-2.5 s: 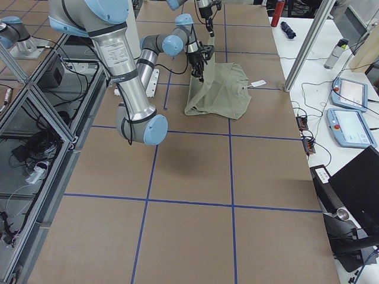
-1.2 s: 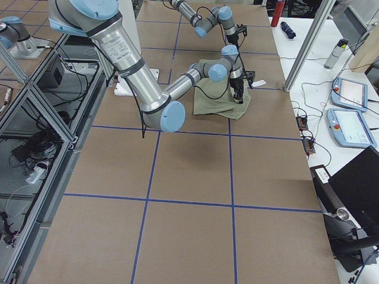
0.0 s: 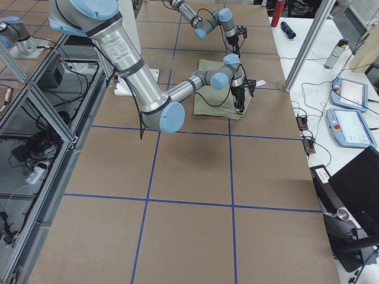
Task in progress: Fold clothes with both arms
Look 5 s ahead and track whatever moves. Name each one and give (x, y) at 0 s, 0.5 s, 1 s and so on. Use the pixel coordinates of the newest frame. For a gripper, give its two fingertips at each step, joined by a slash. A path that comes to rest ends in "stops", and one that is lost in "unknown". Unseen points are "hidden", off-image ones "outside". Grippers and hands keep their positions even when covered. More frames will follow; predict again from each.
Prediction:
olive green shirt: (221, 89) (221, 89) (221, 89) (221, 89) (221, 89) (221, 89) (221, 89) (221, 84) (221, 77) (229, 73) (235, 71)
robot's left gripper: (238, 57)/(238, 58) (235, 49)/(233, 56) (216, 55)/(215, 59) (207, 60)/(207, 63) (205, 61)/(205, 64) (203, 63)/(203, 65) (202, 64)/(202, 66) (200, 59)/(200, 59) (217, 49)/(216, 49) (242, 48)/(242, 48) (254, 51)/(254, 51)
robot's right gripper: (243, 110)/(242, 112) (241, 100)/(239, 109) (238, 93)/(236, 104) (237, 93)/(235, 104) (236, 93)/(235, 104) stops

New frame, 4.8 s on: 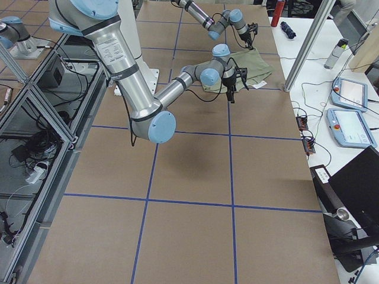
robot's left gripper: (251, 50)/(251, 51) (257, 46)/(256, 50) (248, 37)/(245, 43) (245, 37)/(242, 42) stops
robot's right gripper: (235, 92)/(233, 103) (233, 88)/(230, 99) (235, 78)/(230, 86) (230, 82)/(227, 88) (229, 85)/(227, 90) (228, 88)/(227, 92) (228, 89)/(227, 91) (228, 88)/(227, 92) (228, 89)/(228, 91) (229, 90)/(229, 90) (226, 87)/(226, 87)

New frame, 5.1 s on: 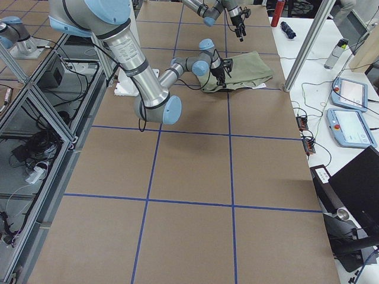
olive green shirt: (235, 72) (231, 77) (227, 80) (223, 84) (220, 86) stops
robot's right gripper: (225, 88)/(225, 88) (217, 91)/(217, 91) (200, 93)/(200, 93) (196, 93)/(196, 94) (198, 83)/(198, 91) (190, 83)/(192, 91) (185, 88)/(188, 94) (186, 91)/(188, 95) (186, 92)/(187, 94) stops

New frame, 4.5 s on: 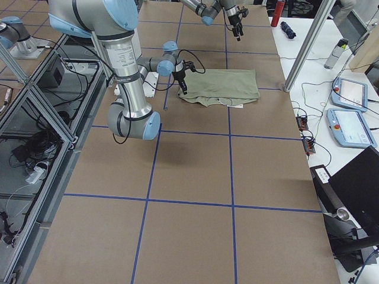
robot's right gripper: (185, 93)/(186, 94) (186, 94)/(186, 95) (186, 98)/(186, 98) (185, 102)/(185, 102) (182, 104)/(182, 106) (195, 93)/(195, 101) (218, 92)/(220, 99) (226, 95)/(228, 102) (226, 97)/(228, 104) (226, 99)/(229, 106) (232, 110)/(236, 116)

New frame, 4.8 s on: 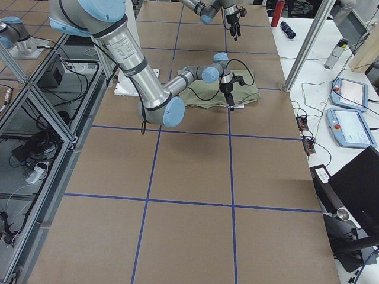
robot's left gripper: (239, 37)/(236, 42) (239, 37)/(235, 41) (229, 39)/(228, 41) (205, 51)/(206, 51) (188, 62)/(192, 62) (183, 67)/(186, 68) (180, 69)/(183, 70) (178, 70)/(181, 71) stops
robot's right gripper: (229, 105)/(232, 111) (237, 105)/(241, 113) (229, 86)/(230, 99) (223, 92)/(219, 106) (219, 91)/(213, 105) (217, 89)/(211, 103) stops

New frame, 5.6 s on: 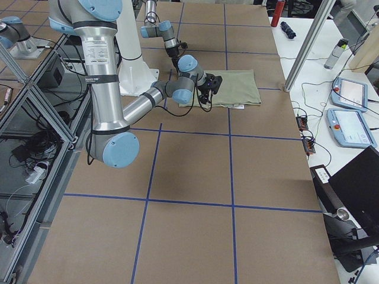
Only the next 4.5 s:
robot's left gripper: (179, 73)/(181, 74) (181, 74)/(181, 74) (183, 72)/(183, 72) (183, 72)/(183, 72) (183, 72)/(183, 72) (183, 71)/(183, 71) (183, 71)/(183, 71) (183, 71)/(183, 71) (183, 71)/(183, 71) (181, 63)/(181, 63)
robot's right gripper: (216, 88)/(210, 102) (214, 88)/(208, 102) (193, 83)/(186, 93) (185, 87)/(177, 97) (186, 91)/(179, 99) (188, 95)/(181, 103) (188, 95)/(181, 103) (187, 96)/(183, 100) (187, 96)/(187, 96) (185, 82)/(184, 83)

